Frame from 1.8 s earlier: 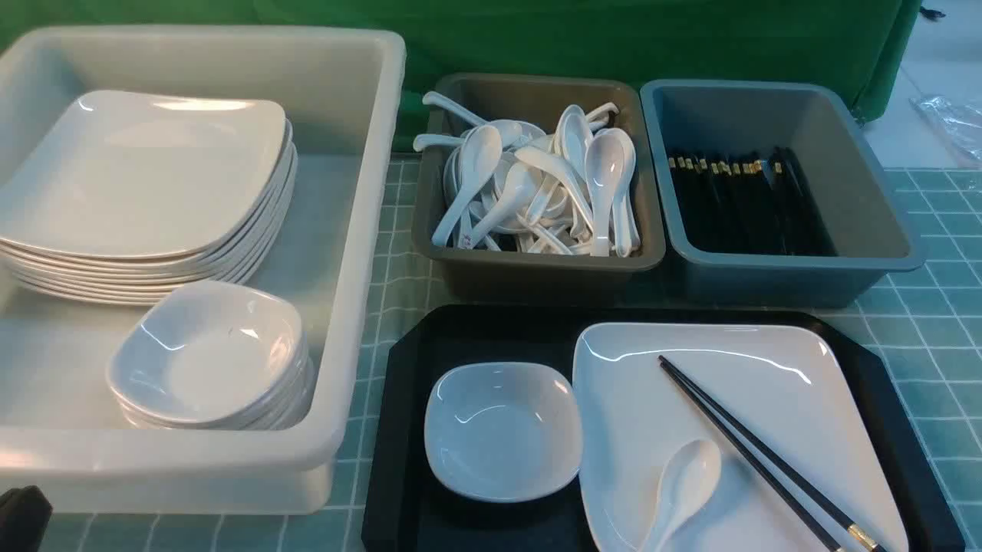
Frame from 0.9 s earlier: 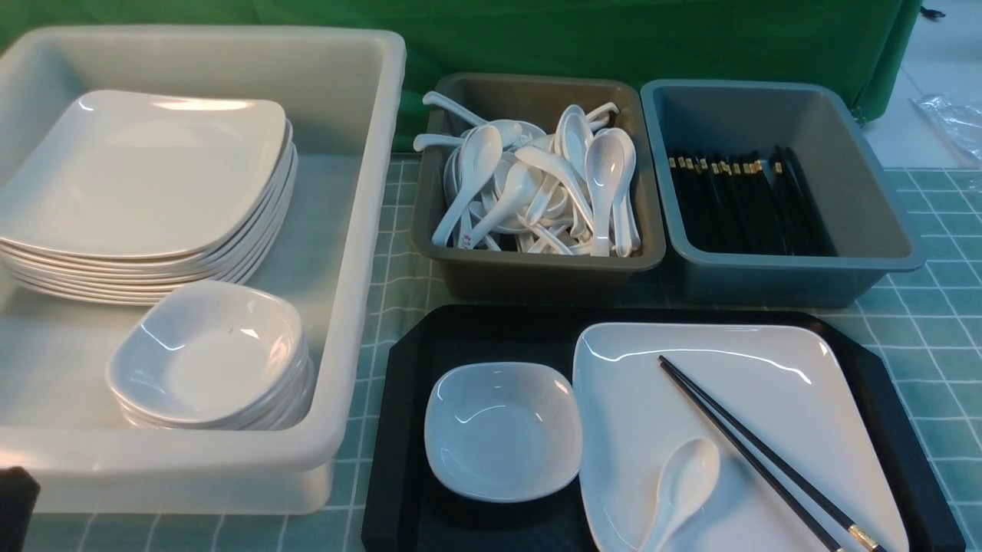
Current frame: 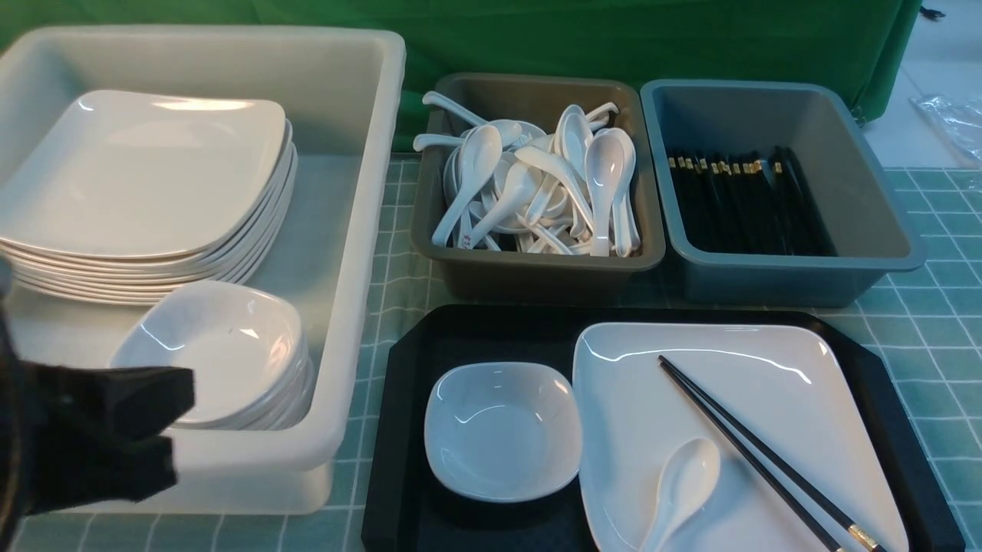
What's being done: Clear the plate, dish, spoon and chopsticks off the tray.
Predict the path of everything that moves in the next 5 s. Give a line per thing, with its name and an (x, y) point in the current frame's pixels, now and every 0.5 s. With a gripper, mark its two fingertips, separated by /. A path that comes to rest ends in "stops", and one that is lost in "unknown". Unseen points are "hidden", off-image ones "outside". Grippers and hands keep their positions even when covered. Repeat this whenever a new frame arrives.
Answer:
black chopsticks: (767, 460) (767, 460) (767, 460) (767, 460) (770, 456) (788, 371) (801, 98) (786, 161) (783, 209) stops
robot's left gripper: (175, 390)/(177, 390) (302, 394)/(304, 395) (309, 405)/(311, 406) (273, 405)/(275, 407) (270, 407)/(272, 409) (257, 346)/(259, 348) (230, 279)/(233, 281) (248, 303)/(251, 305) (450, 401)/(452, 404) (676, 530)/outside (650, 501)/outside
robot's right gripper: outside outside (891, 518)/(919, 500) (795, 517)/(846, 475) (787, 531)/(813, 510) (798, 418)/(812, 409) (785, 132)/(801, 133) (822, 145)/(854, 144) (922, 346)/(952, 338) outside outside

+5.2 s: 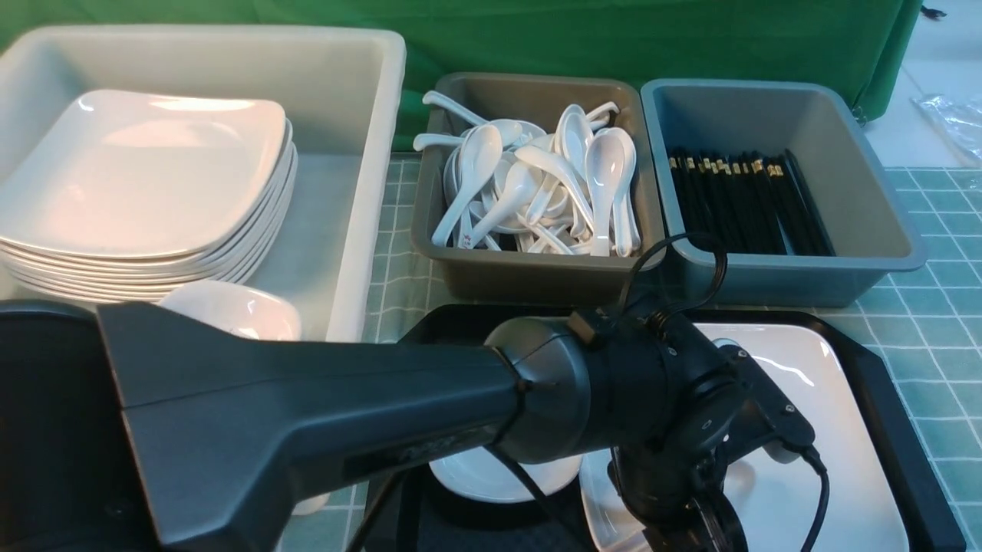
white soup spoon: (690, 503) (728, 435) (738, 304) (641, 235) (545, 166) (508, 138) stops
white square plate: (733, 445) (733, 445) (733, 445) (733, 445) (733, 445) (733, 445) (733, 445) (734, 442) (734, 438) (741, 431) (773, 415)
robot's left gripper: (663, 510)/(680, 538) (724, 459)/(741, 481) (674, 205)/(694, 220) (523, 70)/(540, 76) (484, 76)/(534, 91) (514, 46)/(516, 47) (553, 487)/(553, 489) (612, 547)/outside (653, 517)/outside (638, 532)/(630, 549) outside

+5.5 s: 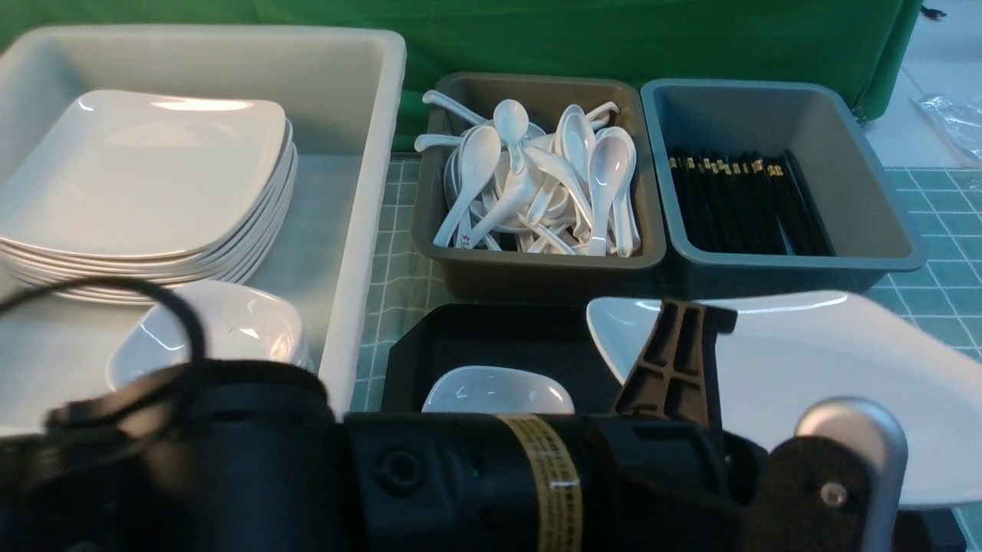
white square plate: (806, 399) (433, 199) (201, 154) (142, 176) stops
robot's left gripper: (786, 472)/(784, 480) (433, 214)/(435, 222) (138, 156)/(141, 161) (174, 206)/(176, 209) (192, 205)/(204, 231) (161, 194)/(222, 235) (357, 301)/(358, 302) (534, 529)/outside (507, 454)/(535, 514) (542, 463)/(561, 503) (622, 471)/(623, 475)

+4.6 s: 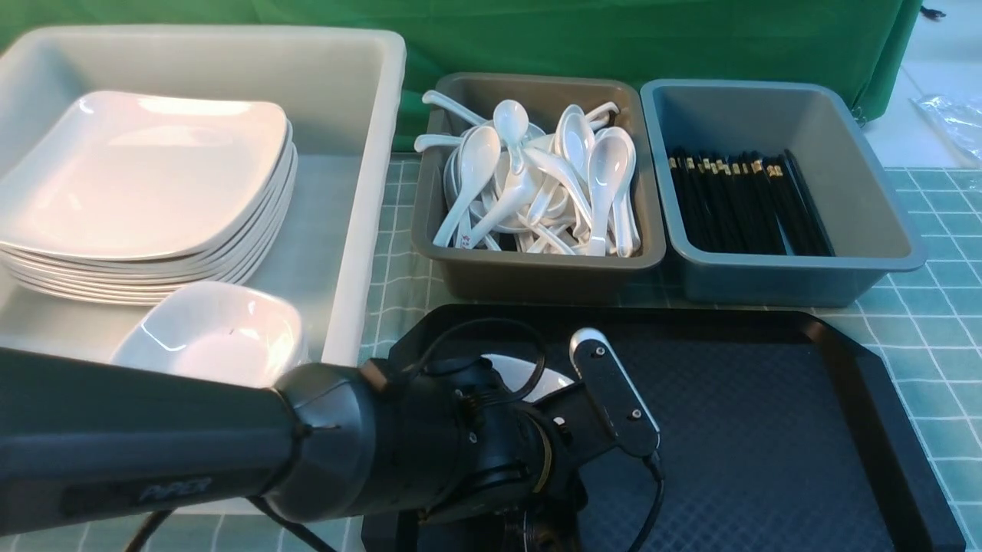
small white dish: (506, 425) hidden (256, 323) (206, 329) (204, 342) stops
robot's left gripper: (548, 476)/(559, 499) (629, 440)/(631, 443) (272, 338)/(274, 342) (225, 346)/(226, 349) (224, 359)/(235, 384) (204, 318)/(266, 393) (127, 349)/(129, 350) (171, 412)/(172, 413) (174, 418)/(176, 420) stops
robot's right gripper: outside outside (965, 361)/(968, 359) (947, 377)/(950, 374) (948, 404)/(951, 400) (945, 433)/(947, 428) (964, 424)/(967, 421) (960, 423)/(964, 418) outside outside outside

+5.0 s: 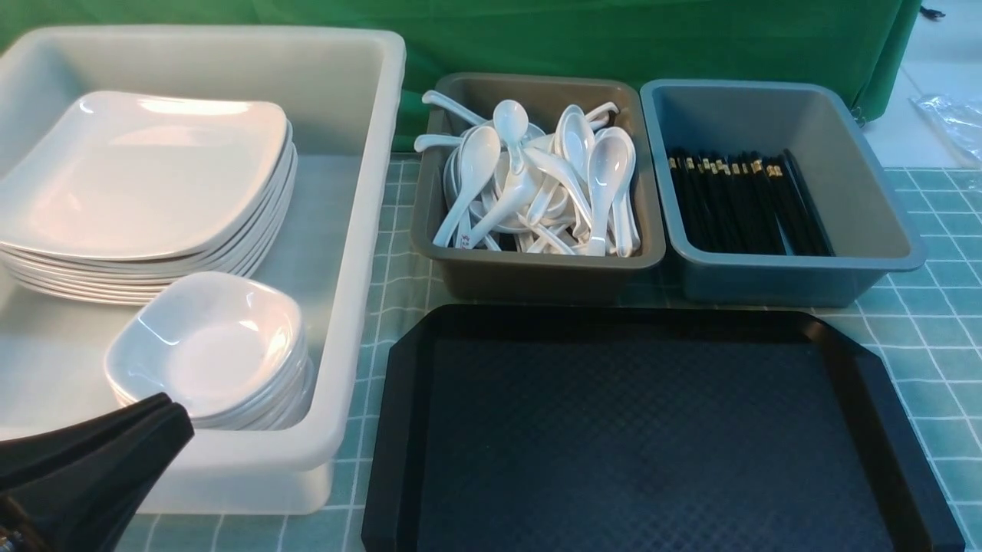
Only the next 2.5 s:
robot's left gripper: (174, 419)/(177, 421) (174, 419)/(177, 421) (144, 404)/(146, 405) (44, 521)/(47, 521) (43, 512)/(45, 512) (42, 512)/(45, 511)

